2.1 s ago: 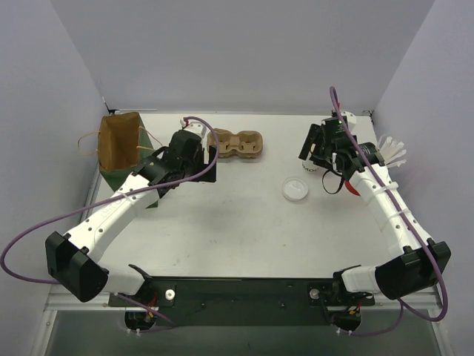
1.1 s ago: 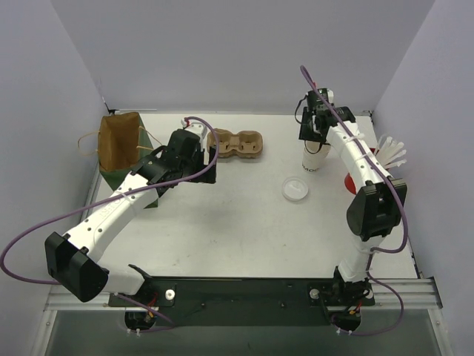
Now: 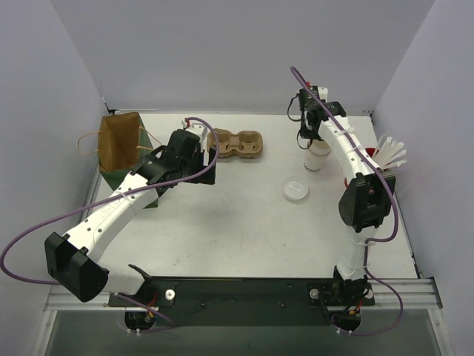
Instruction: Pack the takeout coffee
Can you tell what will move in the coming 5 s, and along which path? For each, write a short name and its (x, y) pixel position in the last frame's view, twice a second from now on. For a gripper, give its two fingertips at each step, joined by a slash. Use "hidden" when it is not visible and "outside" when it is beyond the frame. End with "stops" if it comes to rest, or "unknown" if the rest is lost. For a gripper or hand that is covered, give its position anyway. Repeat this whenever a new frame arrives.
white paper cup: (318, 151) (312, 153) (283, 175) (261, 192) (254, 194) stops
robot's left gripper: (190, 172)/(214, 176) (189, 172)/(214, 176) (184, 161)/(210, 163) (177, 160)/(203, 161) (174, 164)/(201, 164) (173, 165)/(200, 166) (178, 167)/(204, 168) stops
robot's right gripper: (311, 137)/(313, 137) (316, 128)/(317, 128) (279, 143)/(281, 143) (247, 187)/(249, 186) (238, 189)/(245, 188) (238, 179)/(251, 177) (307, 186)/(316, 189) (301, 187)/(308, 190) (303, 189)/(310, 192) (305, 191)/(308, 192) (306, 191)/(308, 192)

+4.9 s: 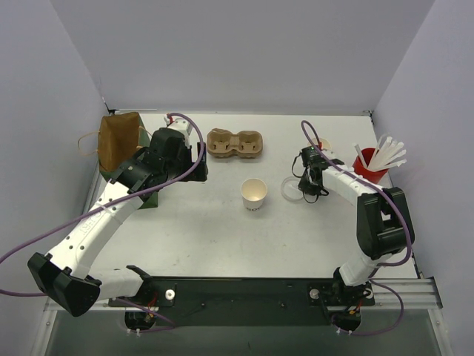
white plastic lid: (293, 188) (294, 178) (284, 155) (253, 142) (240, 133) (233, 128) (229, 127) (227, 128) (225, 128) stops
robot's left gripper: (180, 169)/(206, 170) (184, 171)/(209, 172) (201, 162)/(224, 161) (216, 148)/(233, 147) (214, 145)/(228, 145) (218, 132)/(223, 129) (224, 130)/(226, 125) (220, 130)/(223, 125) (217, 131)/(220, 126) (220, 129)/(221, 123) (221, 128)/(221, 123)
robot's right gripper: (306, 191)/(307, 192) (309, 183)/(310, 183) (298, 160)/(300, 160) (264, 148)/(265, 149) (245, 142)/(245, 143) (239, 136)/(238, 137) (232, 138)/(232, 139) (231, 139)/(230, 140) (230, 138)/(230, 139) (227, 137)/(227, 138) (226, 137)/(225, 139)

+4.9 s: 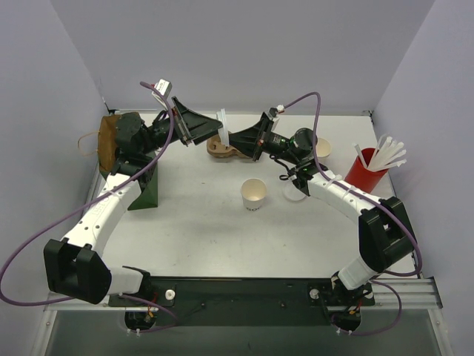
white plastic lid: (223, 127) (222, 128) (223, 132) (233, 149) (250, 179) (251, 187) stops
robot's left gripper: (221, 128)/(221, 123) (220, 130)/(221, 124) (219, 132)/(221, 127) (228, 146)/(238, 143) (240, 173)/(260, 177) (241, 178)/(261, 186) (244, 177)/(264, 187) (243, 180)/(262, 191) stops
robot's right gripper: (226, 137)/(225, 139) (224, 138)/(224, 141) (232, 143)/(234, 150) (279, 149)/(287, 154) (294, 168)/(303, 172) (299, 173)/(308, 177) (303, 173)/(313, 177) stops

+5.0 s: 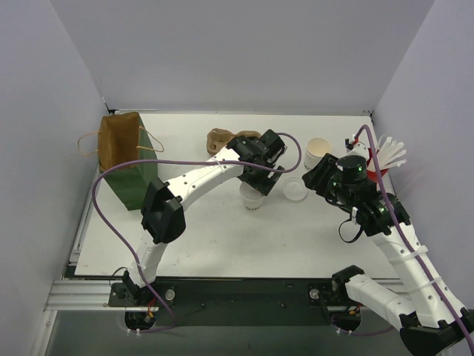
robot's left gripper: (245, 181)/(263, 194) (244, 181)/(263, 194) (244, 180)/(264, 194) (245, 179)/(264, 193) (244, 178)/(264, 190) (244, 177)/(264, 189) (244, 176)/(264, 188) (243, 176)/(263, 188) (242, 174)/(262, 187) (235, 164)/(257, 174) (232, 174)/(245, 178)
robot's right gripper: (305, 176)/(314, 180) (305, 176)/(315, 180) (305, 176)/(314, 180) (305, 176)/(315, 180) (304, 176)/(314, 181) (304, 176)/(313, 181) (304, 176)/(313, 181) (303, 177)/(313, 181) (302, 177)/(312, 181) (296, 178)/(306, 182) (268, 174)/(277, 176)

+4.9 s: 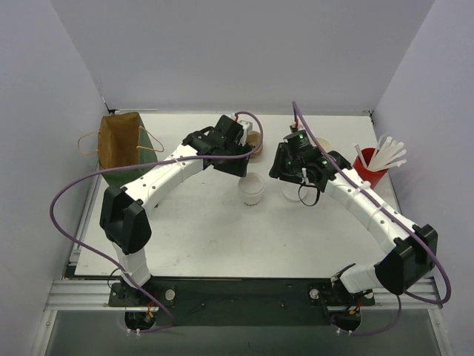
robot's left gripper: (231, 171)/(245, 175) (235, 175)/(246, 177) (235, 177)/(244, 179) (237, 177)/(244, 179) (238, 179)/(244, 180) (239, 180)/(244, 180) (239, 179)/(243, 179) (238, 177)/(242, 178) (238, 176)/(242, 177) (237, 175)/(243, 177) (238, 172)/(245, 174)
robot's right gripper: (271, 173)/(280, 175) (261, 181)/(269, 183) (260, 182)/(266, 183) (260, 182)/(265, 183) (260, 182)/(264, 183) (259, 182)/(263, 183) (258, 181)/(262, 182) (257, 180)/(261, 181) (257, 180)/(260, 181) (255, 185)/(261, 186) (256, 186)/(263, 188)

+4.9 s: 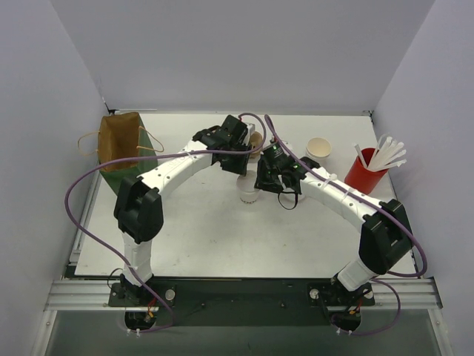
robot's left gripper: (238, 173)/(245, 174) (236, 172)/(244, 174) (231, 178)/(239, 178) (235, 183)/(242, 181) (236, 181)/(241, 180) (231, 178)/(237, 177) (231, 179)/(236, 178) (232, 179)/(236, 179) (233, 179)/(236, 179) (233, 178)/(236, 178) (233, 175)/(237, 175)
robot's right gripper: (256, 186)/(263, 188) (257, 179)/(265, 179) (256, 177)/(263, 175) (253, 175)/(260, 173) (253, 175)/(258, 175) (252, 177)/(258, 177) (252, 179)/(257, 179) stops

